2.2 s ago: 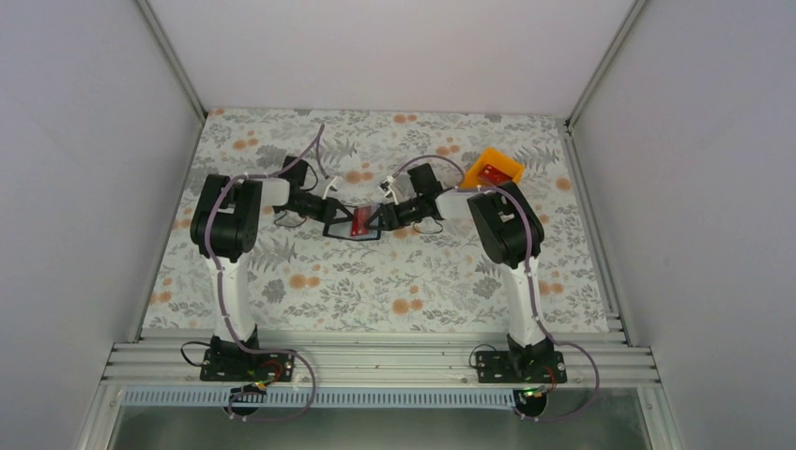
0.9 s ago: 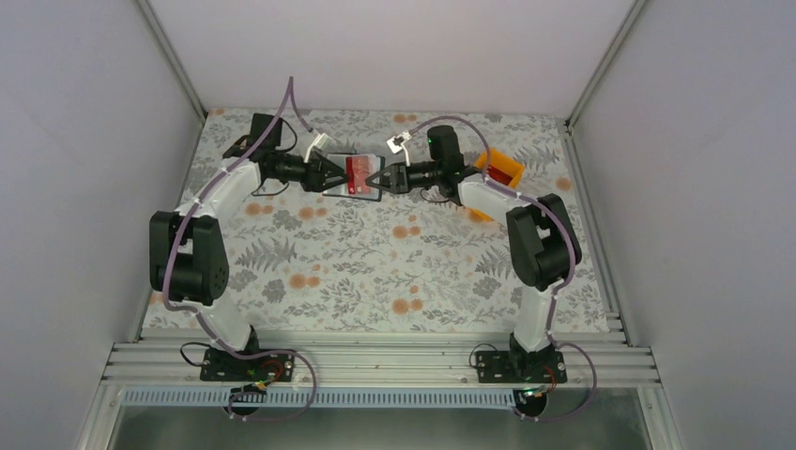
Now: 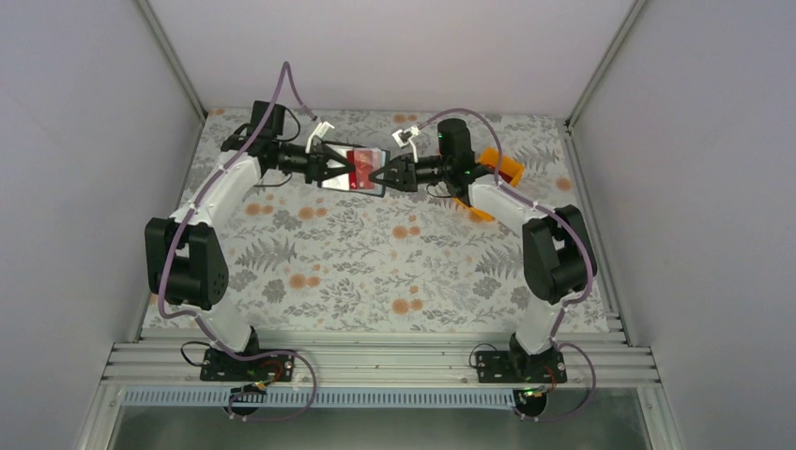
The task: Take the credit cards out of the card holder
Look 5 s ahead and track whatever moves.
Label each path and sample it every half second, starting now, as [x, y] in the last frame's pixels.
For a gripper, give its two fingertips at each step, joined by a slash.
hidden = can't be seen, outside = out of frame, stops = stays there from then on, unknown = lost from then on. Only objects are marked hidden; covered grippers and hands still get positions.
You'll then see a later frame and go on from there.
black card holder: [354, 168] [352, 191] [358, 214] [360, 220] stops
red VIP card: [361, 169] [357, 190] [341, 207] [336, 190] [353, 171] [384, 160] [411, 147] [412, 126] [397, 122] [386, 118] [376, 111]
robot's left gripper: [355, 168]/[355, 168] [350, 188]/[351, 188] [333, 204]/[334, 204] [329, 190]/[330, 190] [333, 156]/[334, 157] [345, 159]/[345, 160] [334, 158]/[347, 171] [377, 122]/[381, 145] [389, 139]/[389, 140] [377, 134]/[377, 135] [366, 126]/[366, 127]
robot's right gripper: [368, 178]/[369, 177] [366, 196]/[367, 195] [371, 221]/[373, 221] [374, 215]/[384, 216] [375, 163]/[394, 151] [351, 163]/[351, 162] [428, 153]/[428, 153] [406, 127]/[407, 127] [392, 124]/[392, 124] [387, 111]/[422, 83] [403, 143]/[407, 108]

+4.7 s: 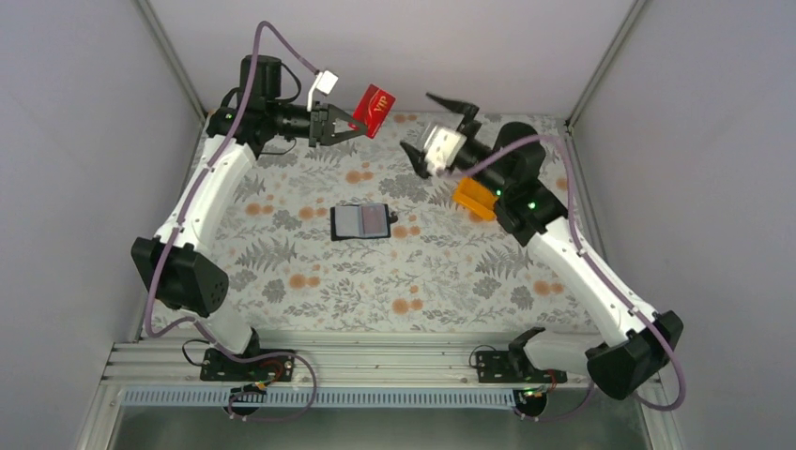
robot's left gripper: [367, 129]/[367, 129] [366, 126]/[366, 126] [372, 132]/[372, 132] [372, 132]/[372, 132] [309, 96]/[329, 104] [289, 135]/[317, 151] [288, 137]/[315, 153] [283, 135]/[310, 150] [283, 134]/[310, 150] [282, 134]/[309, 149] [277, 146]/[305, 161]
robot's right gripper: [401, 141]/[427, 94] [394, 134]/[390, 118] [383, 122]/[378, 115] [380, 118]/[380, 117] [425, 86]/[426, 85] [472, 176]/[473, 176] [488, 172]/[489, 171] [495, 169]/[495, 169] [499, 171]/[499, 170] [496, 179]/[506, 164] [494, 163]/[515, 134]

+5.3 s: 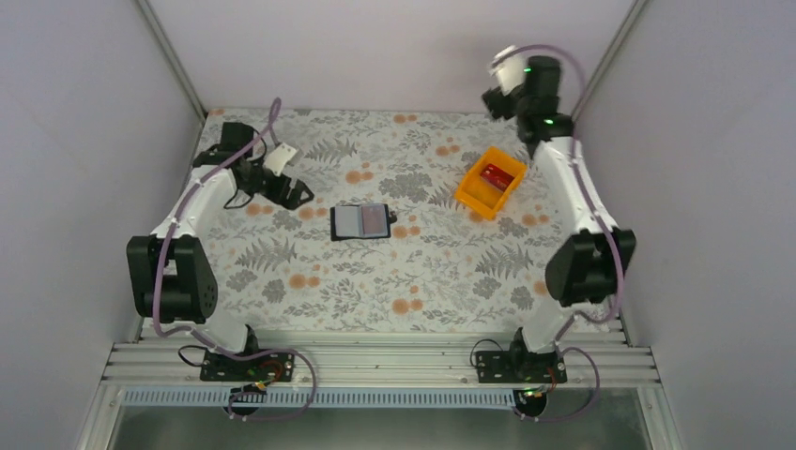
black card holder: [361, 221] [361, 221] [361, 221] [361, 221] [358, 221] [355, 221] [352, 217] [351, 215] [346, 216] stops
red chip card: [373, 220] [373, 220] [373, 220] [373, 220] [370, 220] [366, 220] [364, 216] hidden hidden hidden [352, 214]
robot's left gripper: [286, 181]/[313, 197] [309, 209]/[331, 225] [316, 218]/[338, 226] [321, 223]/[340, 228] [325, 223]/[340, 227] [326, 224]/[339, 227] [326, 223]/[343, 227] [325, 222]/[346, 226] [306, 218]/[329, 220] [303, 207]/[329, 216] [303, 205]/[327, 214]
robot's right gripper: [493, 90]/[532, 68] [435, 80]/[470, 64] [365, 193]/[380, 192] [374, 220]/[385, 220] [369, 224]/[373, 224] [361, 223]/[365, 223] [356, 216]/[365, 215] [343, 211]/[364, 206] [339, 219]/[362, 210] [335, 207]/[360, 199] [361, 190]/[381, 191]

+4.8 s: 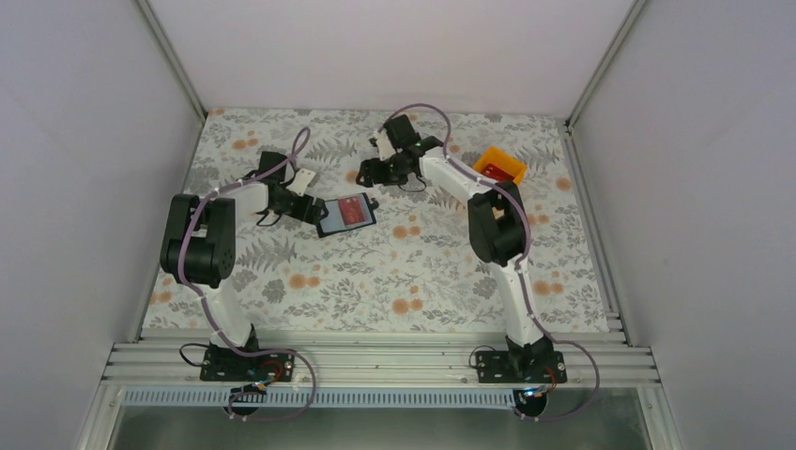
black card holder: [346, 215] [343, 224] [340, 229] [333, 216] [340, 204] [344, 195] [346, 172] [345, 165] stops
red chip card: [352, 211] [351, 219] [350, 225] [347, 214] [353, 205] [356, 198] [361, 175] [358, 168] [352, 169] [354, 167] [359, 169]
robot's left gripper: [301, 205]/[327, 214] [313, 207]/[333, 213] [329, 222]/[332, 223] [328, 206]/[330, 207] [335, 195]/[335, 197] [331, 185]/[334, 191] [297, 140]/[310, 151] [339, 167]/[345, 174] [338, 166]/[342, 172] [342, 161]/[343, 169] [346, 160]/[349, 169]
robot's right gripper: [357, 183]/[378, 181] [351, 204]/[367, 205] [346, 211]/[360, 212] [355, 205]/[373, 200] [355, 204]/[361, 193] [358, 200]/[358, 198] [363, 177]/[365, 176] [355, 168]/[357, 167] stops

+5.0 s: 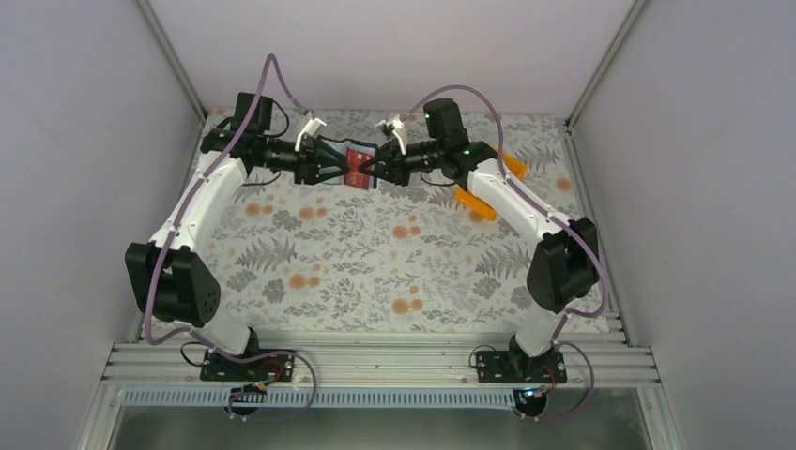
robot's right gripper: [357, 170]/[358, 167] [360, 172]/[361, 169] [360, 169]/[361, 166] [361, 170]/[362, 167] [363, 166]/[364, 163] [364, 159]/[365, 155] [364, 155]/[365, 152] [365, 165]/[366, 162] [364, 167]/[365, 163] [365, 166]/[366, 163] [366, 160]/[367, 157]

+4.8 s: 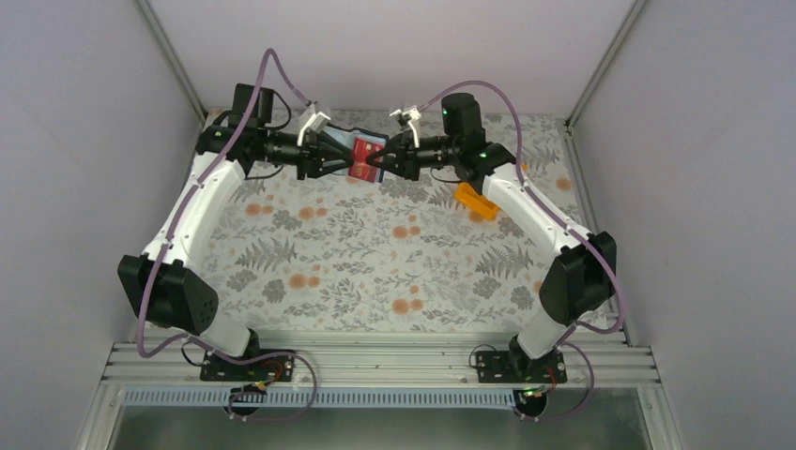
black card holder: [356, 153] [356, 158] [347, 176] [346, 168] [346, 158] stops
red chip card: [366, 160] [369, 166] [364, 182] [366, 174] [362, 163] [358, 165] [357, 165] [361, 160] [364, 157] [361, 159] [357, 159]
robot's left gripper: [353, 155]/[355, 163] [344, 154]/[354, 175] [327, 149]/[337, 176] [335, 174]/[335, 176] [333, 166]/[334, 168] [340, 169]/[340, 171] [340, 172]/[340, 173] [315, 151]/[322, 165] [301, 121]/[312, 140] [345, 151]/[348, 163] [344, 158]/[347, 170]
robot's right gripper: [365, 161]/[366, 158] [368, 168]/[369, 166] [366, 183]/[366, 180] [367, 176]/[367, 168] [378, 175]/[379, 166] [370, 172]/[370, 168] [369, 170]/[369, 167] [370, 165]/[371, 163] [376, 164]/[378, 162] [370, 167]/[372, 165] [368, 167]/[369, 165]

